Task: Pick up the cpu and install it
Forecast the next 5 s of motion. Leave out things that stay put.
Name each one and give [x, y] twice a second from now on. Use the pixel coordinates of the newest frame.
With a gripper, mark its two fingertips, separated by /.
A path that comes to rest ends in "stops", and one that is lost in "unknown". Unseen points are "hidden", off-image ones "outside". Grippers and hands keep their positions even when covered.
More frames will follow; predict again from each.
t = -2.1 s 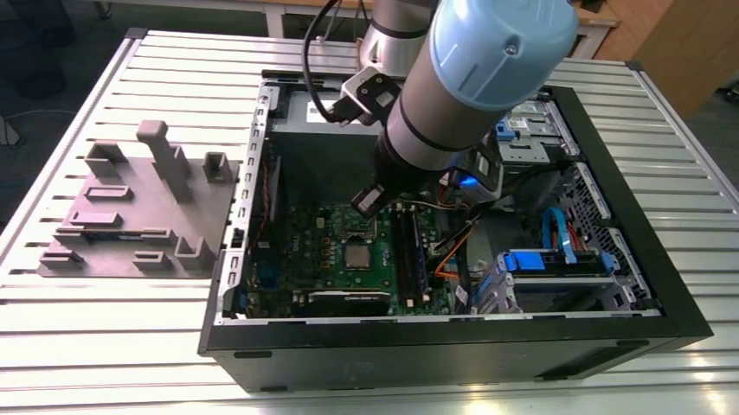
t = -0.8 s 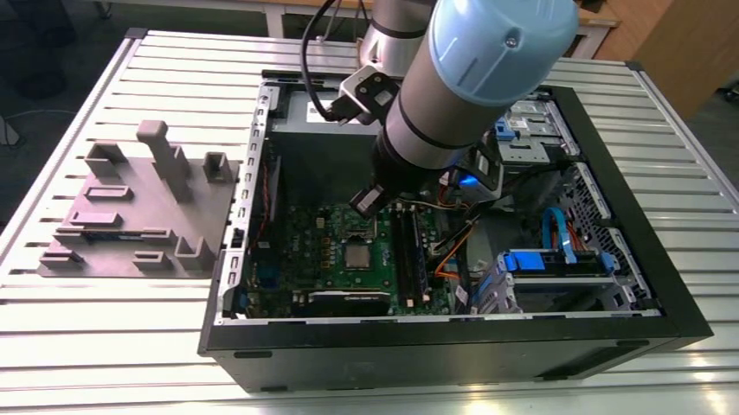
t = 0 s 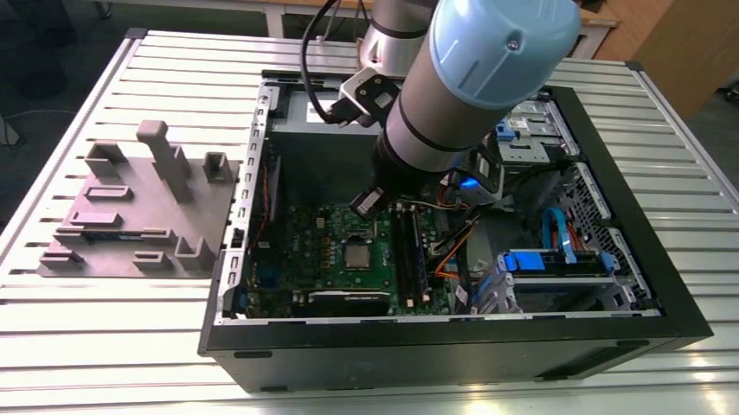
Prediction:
metal CPU socket load plate: [358, 224] [358, 225] [358, 226] [358, 227] [358, 229] [358, 247] [358, 258] stops
gripper: [382, 206]/[382, 206] [383, 207]/[382, 207] [383, 209]/[382, 210] [383, 213]/[383, 213] [383, 215]/[383, 215] [383, 217]/[383, 218] [384, 220]/[383, 220] [384, 221]/[383, 221] [384, 221]/[383, 221] [384, 221]/[383, 221] [376, 224]/[375, 224]

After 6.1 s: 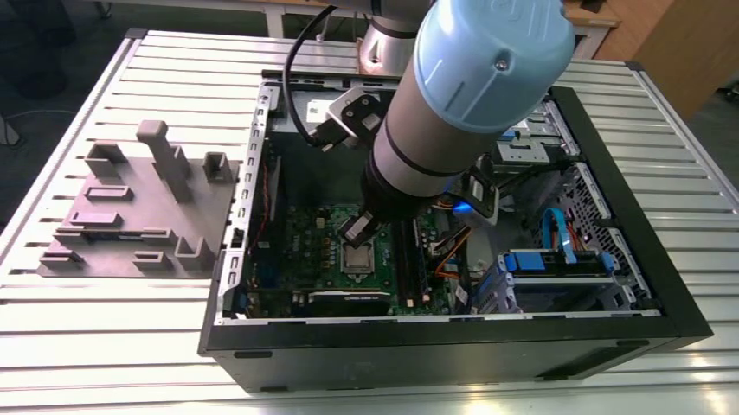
gripper: [374, 230]/[374, 230] [374, 230]/[374, 230] [377, 229]/[376, 230] [387, 228]/[386, 228] [392, 223]/[392, 223] [396, 215]/[396, 216] [398, 207]/[397, 207] stops

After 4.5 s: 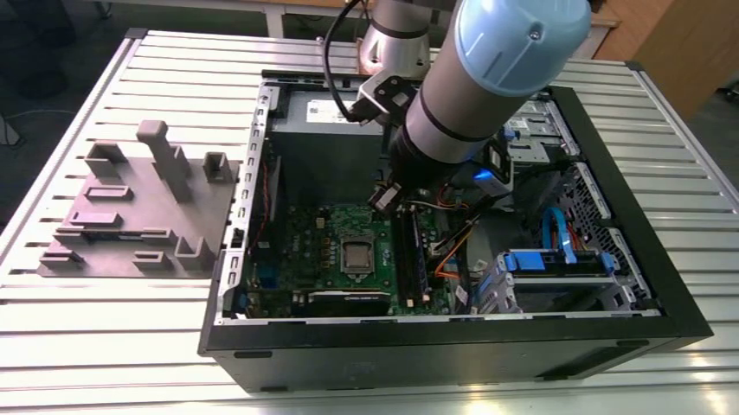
gripper: [394, 205]/[394, 205] [393, 204]/[393, 205] [392, 204]/[392, 205] [392, 206]/[392, 206] [392, 206]/[392, 206] [391, 208]/[391, 208] [391, 212]/[391, 212] [392, 215]/[391, 215] stops

